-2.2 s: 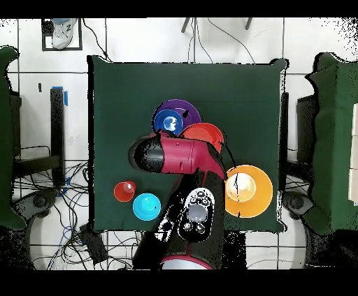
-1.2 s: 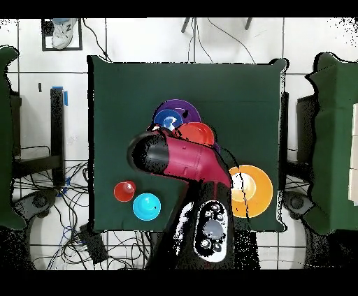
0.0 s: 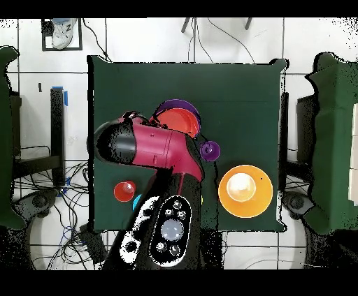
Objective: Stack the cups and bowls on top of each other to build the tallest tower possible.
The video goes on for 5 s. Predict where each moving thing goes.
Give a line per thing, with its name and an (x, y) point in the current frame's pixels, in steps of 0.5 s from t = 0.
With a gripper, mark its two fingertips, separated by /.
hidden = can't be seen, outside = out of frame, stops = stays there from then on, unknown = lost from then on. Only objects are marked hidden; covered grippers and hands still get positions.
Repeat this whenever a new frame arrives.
red bowl: (176, 131) (175, 128) (177, 124) (179, 124) (178, 125) (178, 127) (177, 130) stops
gripper: (153, 119)/(153, 119) (150, 113)/(150, 113) (156, 110)/(156, 110) (158, 111)/(158, 111) (158, 112)/(158, 112) (158, 114)/(158, 114) (157, 116)/(157, 116) (160, 118)/(160, 118) stops

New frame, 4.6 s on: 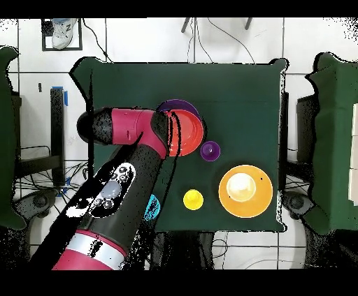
gripper: (162, 118)/(162, 118) (161, 118)/(161, 118) (159, 118)/(159, 118) (159, 118)/(159, 118) (158, 117)/(158, 117) (159, 117)/(159, 117) (160, 118)/(160, 118) (159, 116)/(159, 116) (159, 115)/(159, 115) (159, 114)/(159, 114) (156, 112)/(160, 115)

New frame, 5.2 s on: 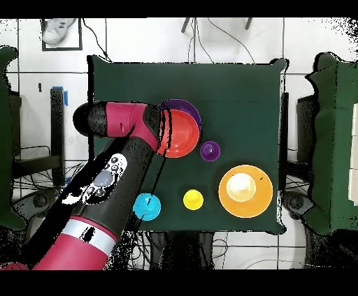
red bowl: (175, 133) (173, 134) (173, 134) (170, 133) (163, 135) (153, 141) (136, 152) (144, 156) stops
gripper: (155, 112)/(161, 115) (152, 110)/(161, 116) (152, 110)/(161, 116) (152, 109)/(161, 115) (149, 105)/(158, 112) (144, 97)/(153, 104) (141, 91)/(151, 98) (141, 91)/(151, 98) (140, 91)/(150, 98) (136, 95)/(146, 102) (134, 104)/(144, 111)

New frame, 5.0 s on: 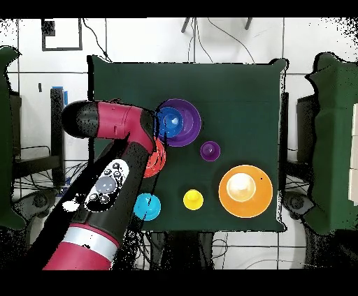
red bowl: (144, 156) (144, 156) (144, 156) (144, 156) (144, 156) (144, 156) (144, 156) (144, 156) (142, 157) (127, 159) (115, 161)
gripper: (134, 106)/(143, 114) (136, 115)/(145, 122) (134, 122)/(142, 128) (133, 128)/(141, 134) (132, 135)/(140, 141) (132, 140)/(139, 147) (133, 140)/(140, 145) (133, 140)/(139, 144) (132, 142)/(134, 143) (117, 145)/(117, 145) (100, 151)/(100, 151)

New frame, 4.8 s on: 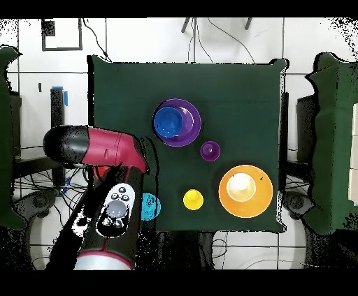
red bowl: (119, 160) (110, 163) (134, 139) (149, 119) (156, 112) (159, 114) (160, 120) (163, 124) (165, 126) stops
gripper: (105, 149)/(105, 149) (95, 152)/(95, 152) (116, 126)/(116, 126) (133, 102)/(133, 102) (140, 97)/(140, 97) (142, 101)/(142, 101) (144, 106)/(144, 106) (147, 110)/(147, 110) (150, 115)/(150, 115) (151, 114)/(151, 114) (152, 113)/(152, 113)

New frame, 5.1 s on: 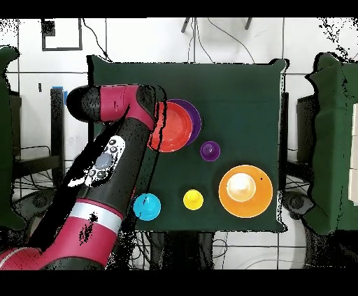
red bowl: (167, 127) (168, 126) (166, 126) (164, 127) (162, 129) (158, 131) hidden hidden hidden hidden hidden
gripper: (152, 113)/(152, 113) (155, 111)/(155, 111) (159, 104)/(168, 109) (163, 104)/(172, 110) (163, 104)/(172, 110) (161, 103)/(170, 109) (156, 91)/(166, 98) (158, 87)/(168, 95) (155, 89)/(165, 96) (149, 91)/(159, 98) (144, 91)/(154, 98)

